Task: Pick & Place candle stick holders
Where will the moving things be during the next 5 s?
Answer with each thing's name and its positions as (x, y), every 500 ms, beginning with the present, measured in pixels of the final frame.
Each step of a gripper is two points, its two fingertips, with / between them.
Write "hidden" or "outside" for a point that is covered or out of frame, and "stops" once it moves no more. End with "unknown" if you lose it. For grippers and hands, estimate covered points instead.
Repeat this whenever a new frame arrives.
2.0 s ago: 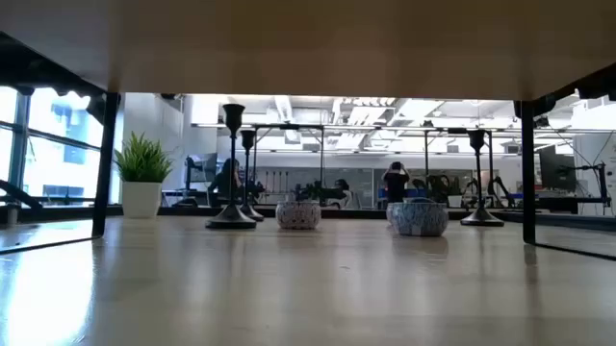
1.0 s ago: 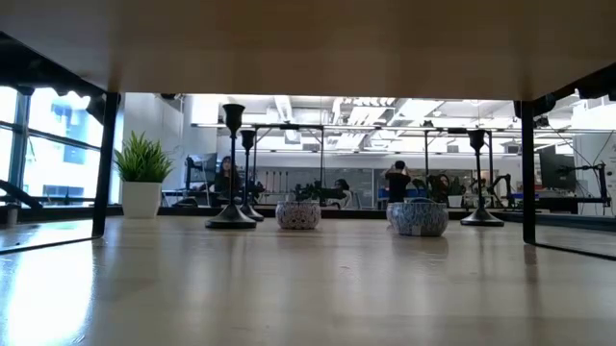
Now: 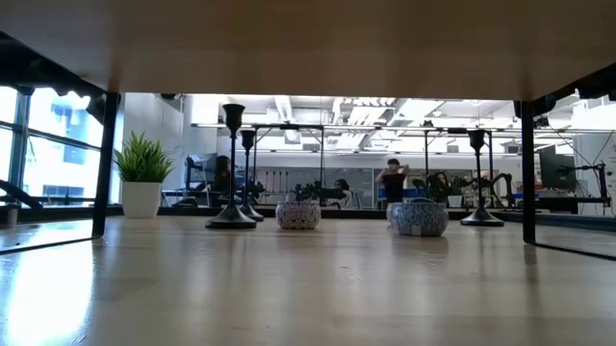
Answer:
right gripper: (516, 115)/(524, 117) (516, 115)/(524, 117) (531, 108)/(538, 110) (568, 89)/(576, 92) (600, 73)/(606, 76) outside outside outside outside outside outside

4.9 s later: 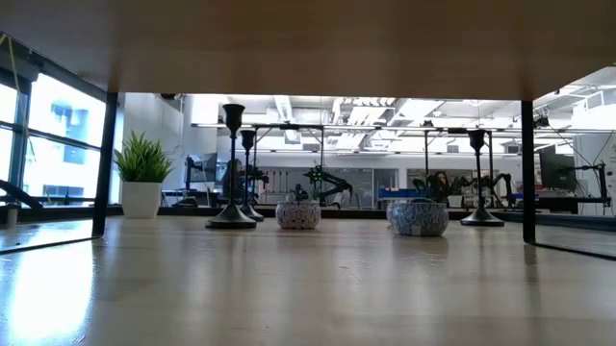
right gripper: outside outside outside outside (471, 118)/(485, 119) (467, 123)/(479, 124) stops

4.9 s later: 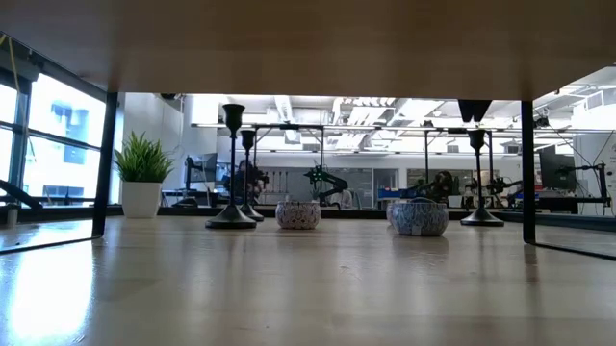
right gripper: (466, 122)/(477, 122) (460, 120)/(468, 120) (462, 121)/(474, 121) (467, 123)/(481, 123) (467, 123)/(481, 124) (470, 133)/(483, 134) (469, 140)/(481, 140) (466, 142)/(478, 143) (471, 139)/(480, 139) (475, 136)/(482, 136) outside

